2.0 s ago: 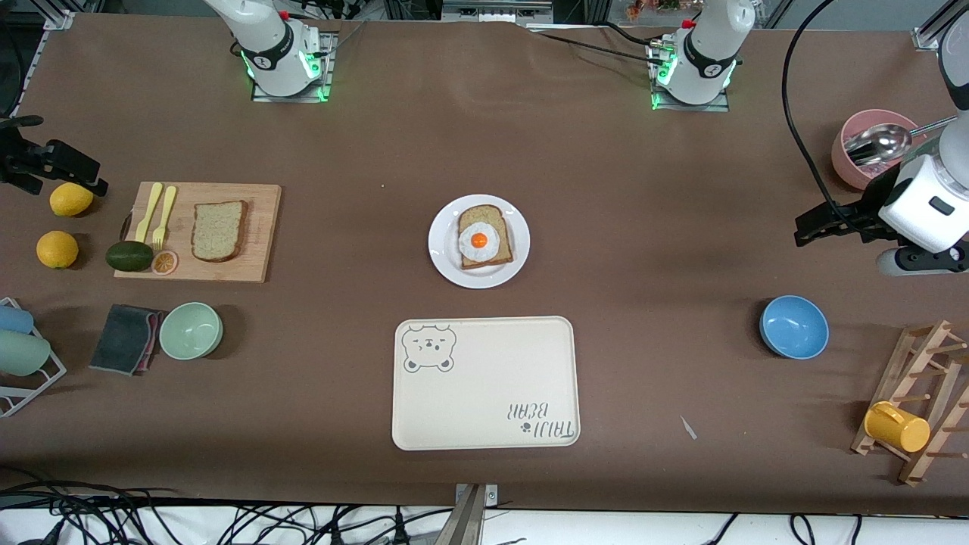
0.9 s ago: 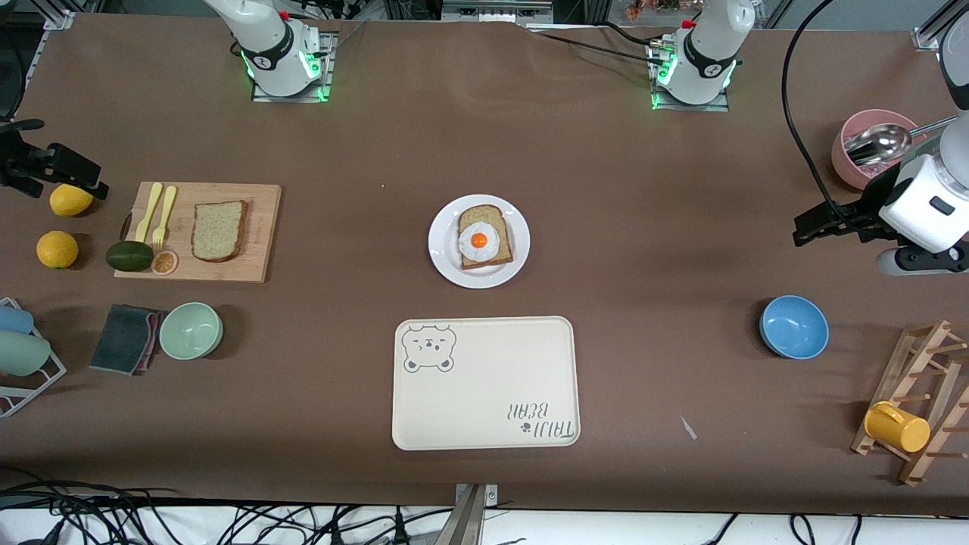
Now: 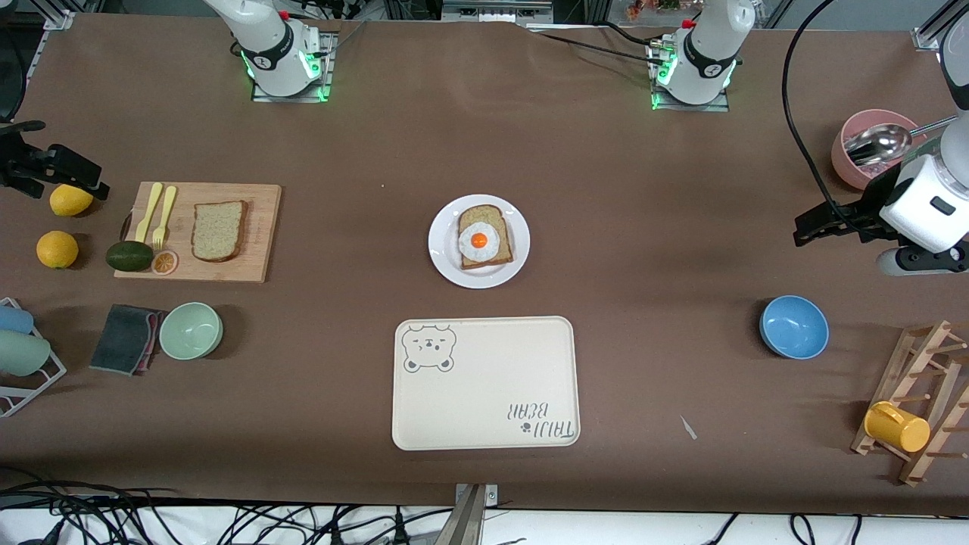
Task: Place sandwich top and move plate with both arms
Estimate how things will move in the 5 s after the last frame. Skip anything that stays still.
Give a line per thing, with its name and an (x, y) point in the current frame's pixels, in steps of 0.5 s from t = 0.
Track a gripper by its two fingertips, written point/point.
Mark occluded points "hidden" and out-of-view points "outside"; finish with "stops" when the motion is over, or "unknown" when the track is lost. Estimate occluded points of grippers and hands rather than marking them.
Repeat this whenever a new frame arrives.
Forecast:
robot's right gripper: (43, 192)/(103, 194) (49, 195)/(108, 197) (69, 207)/(126, 208) (81, 211)/(137, 211) (81, 211)/(142, 210) (107, 219)/(166, 220) (173, 232)/(220, 238) (205, 233)/(246, 240) (210, 238)/(245, 243) (221, 244)/(235, 246) (215, 251)/(223, 252)

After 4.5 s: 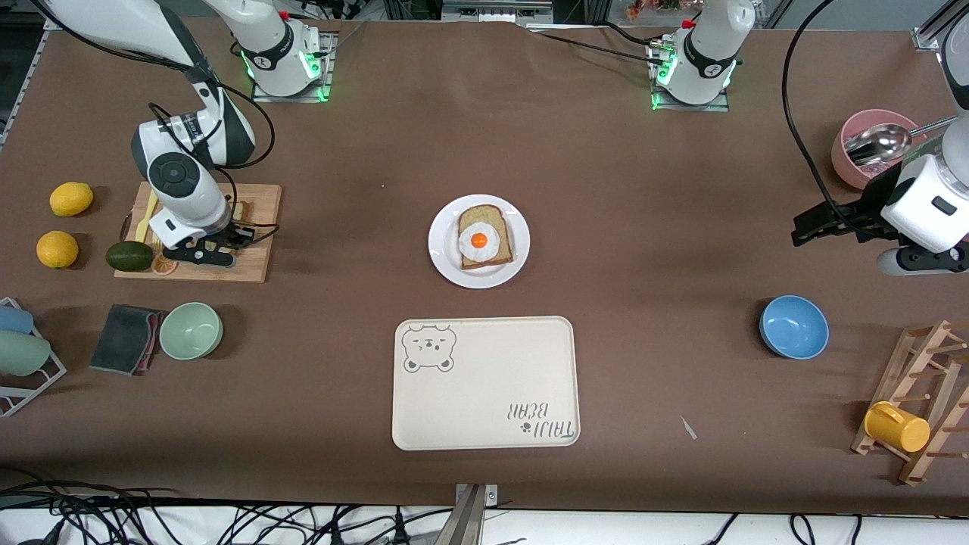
plain bread slice: (218, 230) hidden hidden hidden hidden (480, 245) (484, 240) stops
robot's left gripper: (795, 239)/(855, 236) (800, 241)/(859, 235) (807, 243)/(864, 234) (801, 245)/(857, 235) (795, 246)/(850, 237) (793, 246)/(848, 237) (790, 245)/(846, 237) (789, 246)/(845, 237) (789, 246)/(844, 237) (781, 246)/(836, 237) (749, 259)/(794, 250)
robot's right gripper: (221, 244)/(235, 246) (214, 251)/(221, 252) (212, 252)/(217, 253) (286, 246)/(292, 247) (399, 237)/(404, 238) (466, 233)/(471, 234) (486, 244)/(490, 245) (479, 246)/(504, 251) (428, 261)/(472, 268) (298, 281)/(348, 281) (182, 284)/(233, 279)

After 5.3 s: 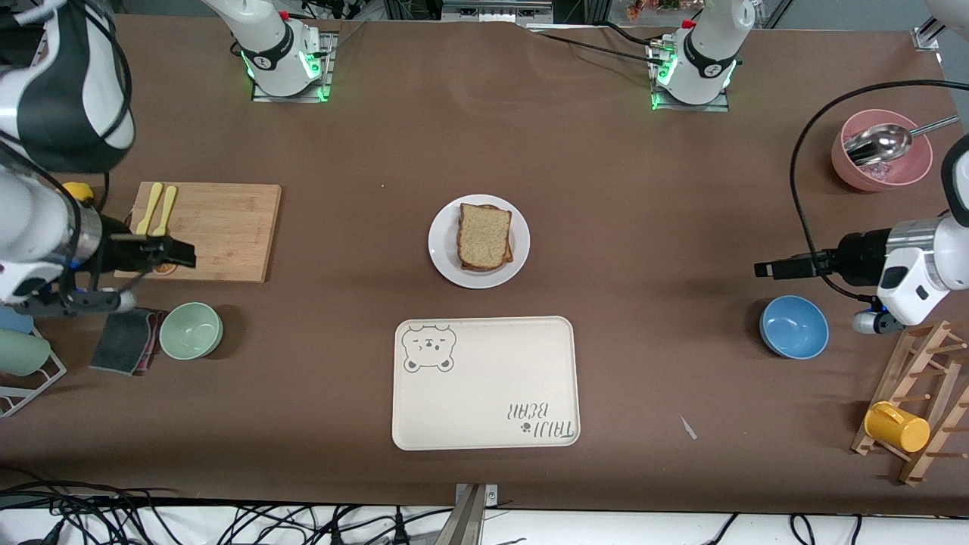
robot's left gripper: (755, 269)/(790, 262) (737, 270)/(757, 267) (693, 269)/(702, 272) (635, 273)/(641, 280) (573, 259)/(584, 269) (537, 238)/(550, 250) (527, 234)/(541, 245) (518, 232)/(530, 242) (514, 232)/(524, 241) stops
robot's right gripper: (136, 263)/(191, 262) (81, 214)/(138, 217) (42, 185)/(102, 187) (51, 185)/(111, 185) stops

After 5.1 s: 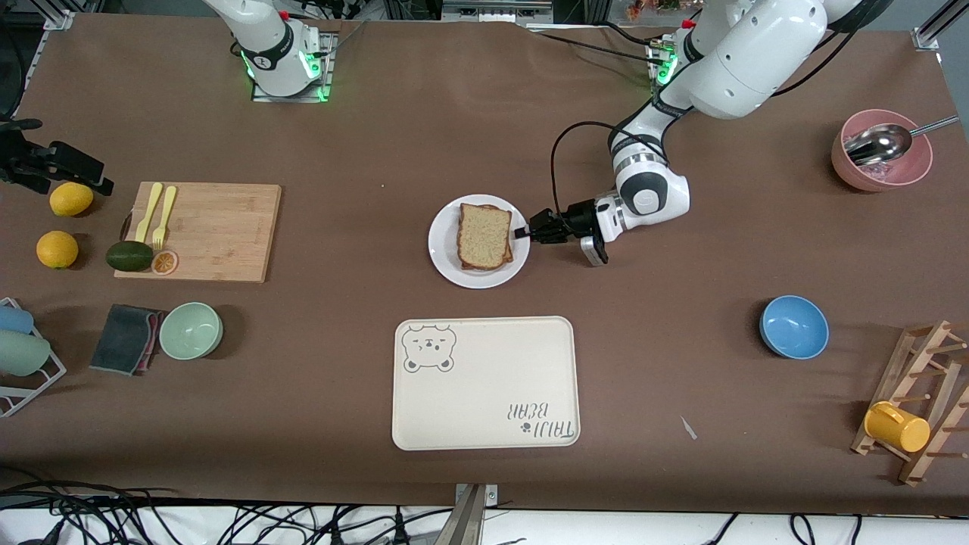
plain bread slice: (484, 236) (484, 236) (486, 236) (488, 236) (489, 243) (489, 263) (491, 287) (503, 330) (508, 363) (509, 375) (500, 371)
white round plate: (478, 241) (478, 241) (478, 241) (478, 242) (478, 249) (478, 268) (481, 292) (492, 335) (497, 367) (498, 379) (491, 374)
toasted bread slice: (484, 238) (484, 238) (485, 238) (486, 239) (486, 246) (485, 264) (487, 285) (497, 326) (502, 358) (503, 370) (495, 366)
robot's left gripper: (515, 235)/(519, 239) (515, 236)/(518, 238) (516, 237)/(518, 238) (517, 237)/(518, 238) (519, 245)/(520, 246) (519, 262)/(520, 263) (522, 284)/(523, 284) (533, 324)/(534, 324) (544, 359)/(545, 359) (538, 365)/(539, 364) (529, 360)/(530, 360)

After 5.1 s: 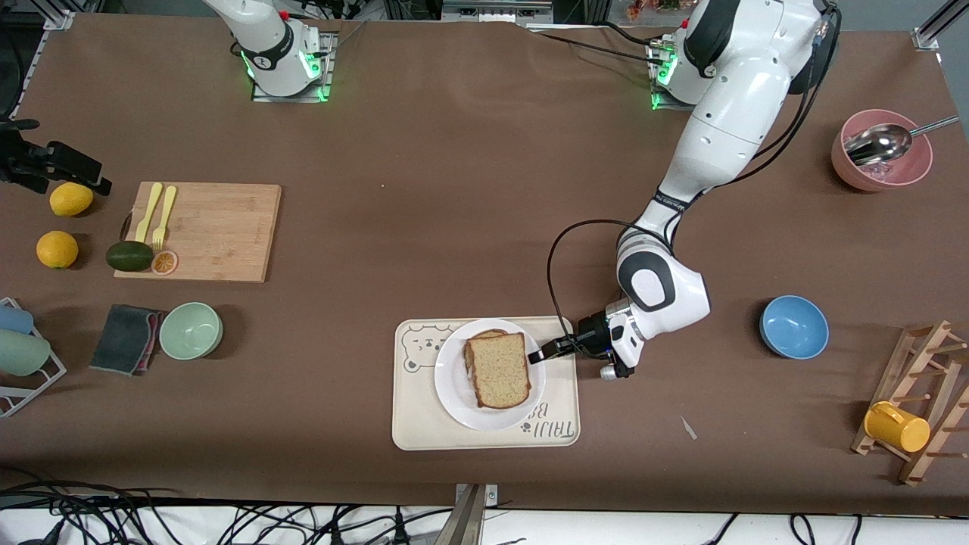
robot's left gripper: (529, 360)/(530, 360) (528, 363)/(536, 362) (535, 370)/(545, 368) (543, 372)/(554, 371) (557, 369)/(580, 367) (578, 357)/(607, 357) (617, 350)/(651, 352) (673, 326)/(715, 332) (724, 301)/(771, 304) (787, 260)/(843, 263) (816, 219)/(878, 221)

